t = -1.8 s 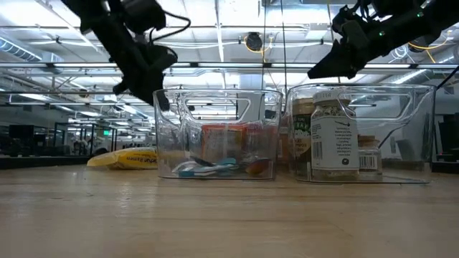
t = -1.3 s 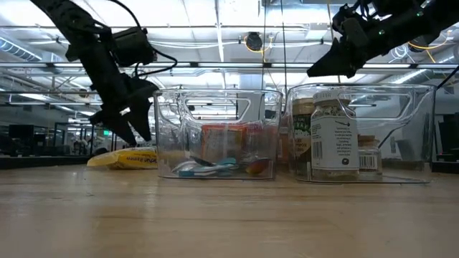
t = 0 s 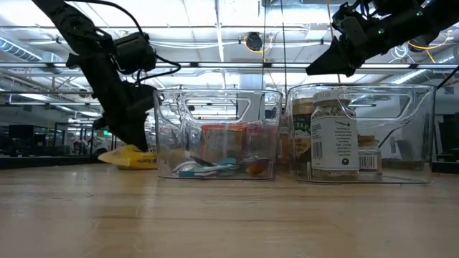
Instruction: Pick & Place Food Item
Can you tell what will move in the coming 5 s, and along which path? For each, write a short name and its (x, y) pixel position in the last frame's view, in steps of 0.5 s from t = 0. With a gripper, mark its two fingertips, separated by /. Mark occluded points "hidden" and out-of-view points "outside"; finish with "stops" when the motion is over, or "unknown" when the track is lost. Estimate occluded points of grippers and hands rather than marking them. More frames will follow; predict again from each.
yellow ramen packet: (140, 158) (148, 141) (160, 129) (184, 130) (209, 132) (219, 136) (219, 139) stops
teal and tan food packet: hidden hidden (157, 160) (157, 160) (157, 160) (157, 160) (157, 160) (157, 160) (157, 160) (157, 160) (158, 150)
robot's left gripper: (136, 153)/(140, 153) (151, 137)/(151, 137) (162, 106)/(162, 106) (199, 73)/(199, 73) (222, 94)/(222, 94) (223, 124)/(224, 124) (227, 118)/(233, 115) (208, 89)/(218, 85) (170, 120)/(182, 117) (168, 145)/(180, 143) (167, 154)/(177, 153)

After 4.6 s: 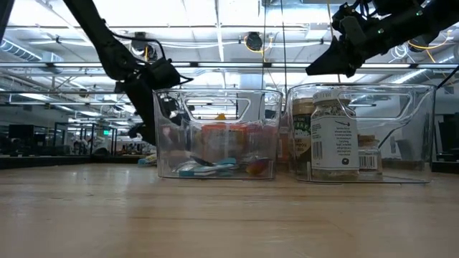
teal and tan food packet: (157, 160) (158, 148) (159, 136) (181, 121) (216, 105) (236, 103) (232, 124) (230, 133) stops
robot's left gripper: (170, 149)/(182, 147) (167, 155)/(175, 154) (169, 139)/(169, 139) (188, 77)/(188, 77) (214, 61)/(214, 61) (247, 97)/(247, 97) (245, 125)/(246, 124) (242, 107)/(250, 99) (201, 41)/(205, 31) (156, 57)/(156, 49) (141, 70)/(140, 61)

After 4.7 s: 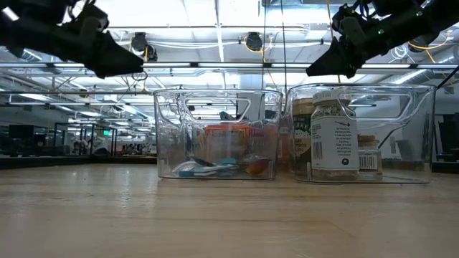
robot's left gripper: (145, 67)/(145, 60) (139, 66)/(135, 56) (126, 63)/(122, 54) (117, 63)/(113, 53) (117, 80)/(115, 72) stops
robot's right gripper: (307, 72)/(308, 74) (308, 73)/(308, 75) (320, 49)/(320, 51) (352, 21)/(349, 24) (357, 33)/(353, 36) (365, 52)/(360, 55) stops

